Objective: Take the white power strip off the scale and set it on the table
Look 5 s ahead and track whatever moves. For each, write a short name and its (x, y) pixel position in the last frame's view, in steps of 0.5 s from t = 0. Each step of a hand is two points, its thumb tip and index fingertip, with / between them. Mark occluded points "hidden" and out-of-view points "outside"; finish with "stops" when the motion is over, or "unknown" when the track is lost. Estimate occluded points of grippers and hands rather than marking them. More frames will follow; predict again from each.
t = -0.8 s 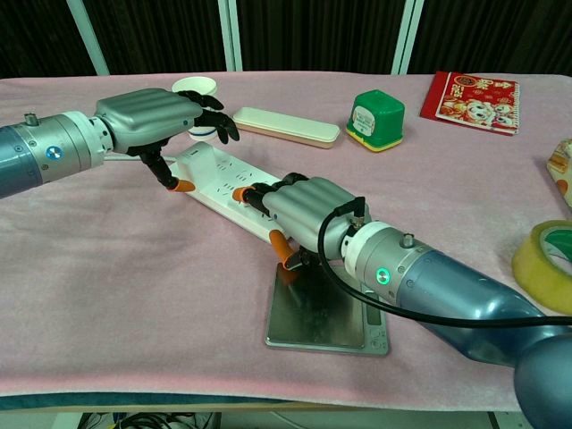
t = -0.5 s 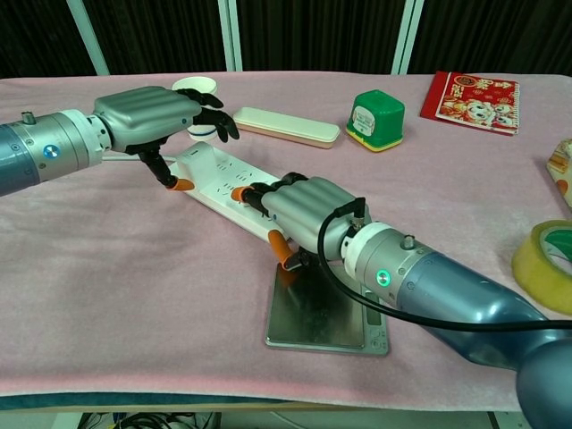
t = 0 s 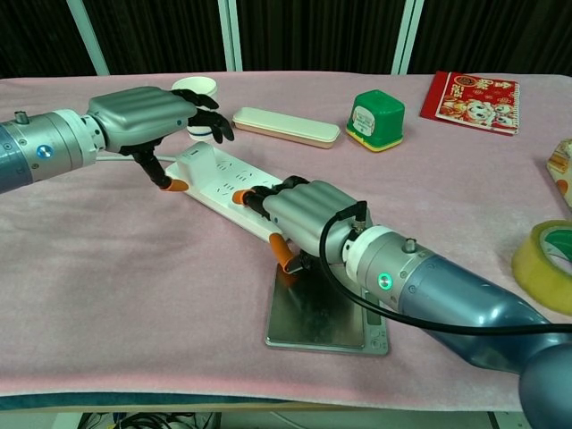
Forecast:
white cube charger: (197, 164) (195, 164) (194, 164) (194, 164) (195, 165) (197, 167) (198, 168) (198, 167) (200, 164) (206, 160) (213, 154)
left robot hand: (188, 188)/(232, 139) (181, 189)/(226, 143) (177, 192)/(224, 148) (180, 194)/(227, 153) (188, 193)/(228, 158) (190, 192)/(223, 164) (191, 193)/(220, 167) (192, 194)/(220, 169) (196, 190)/(222, 166) (198, 185)/(226, 160) (202, 177)/(231, 149)
right robot hand: (273, 235)/(234, 199) (271, 237)/(233, 200) (271, 239)/(233, 202) (273, 238)/(234, 203) (275, 238)/(237, 203) (280, 236)/(243, 207) (283, 234)/(246, 209) (285, 234)/(247, 210) (286, 234)/(248, 210) stops

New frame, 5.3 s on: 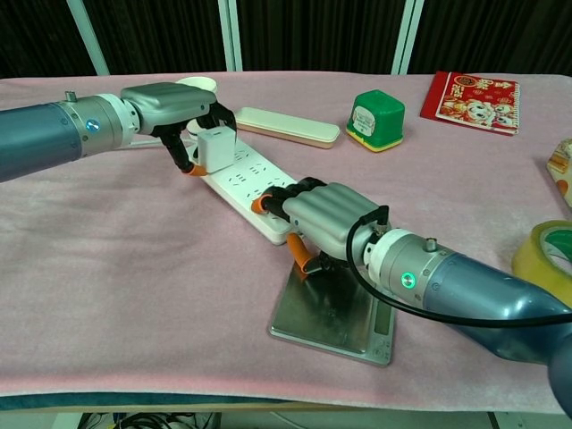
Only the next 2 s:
white cube charger: (216, 148) (216, 141) (175, 105) (86, 152) (39, 214)
left robot hand: (206, 172)/(235, 139) (206, 165)/(233, 128) (168, 135)/(196, 94) (72, 184)/(113, 142) (17, 247)/(69, 199)
right robot hand: (291, 235)/(254, 209) (292, 234)/(253, 212) (324, 193)/(289, 166) (439, 135)/(405, 96) (544, 143)/(509, 88)

